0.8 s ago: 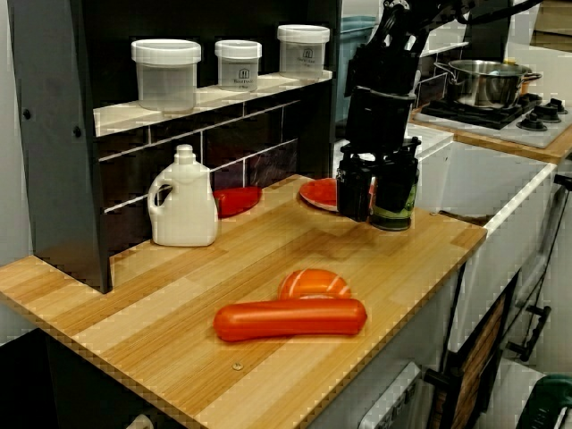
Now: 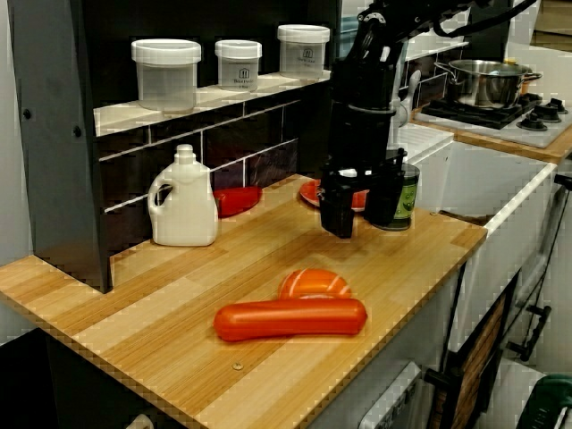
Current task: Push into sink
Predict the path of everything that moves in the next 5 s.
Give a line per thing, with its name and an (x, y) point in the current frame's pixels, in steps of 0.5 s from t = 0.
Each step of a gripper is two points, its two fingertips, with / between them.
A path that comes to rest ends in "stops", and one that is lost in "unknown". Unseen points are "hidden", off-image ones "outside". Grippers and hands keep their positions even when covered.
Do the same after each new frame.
green can: (394, 197) (394, 197) (394, 197) (394, 197) (394, 197) (394, 197) (395, 196) (398, 193) (405, 189) (412, 186) (417, 182)
black robot gripper: (342, 237)/(378, 224) (327, 238)/(370, 231) (315, 242)/(363, 237) (311, 249)/(359, 243) (306, 256)/(356, 248) (334, 244)/(383, 238) (364, 230)/(413, 226) (395, 218)/(443, 212) (417, 214)/(465, 204) (440, 209)/(486, 195) (460, 203)/(505, 188)

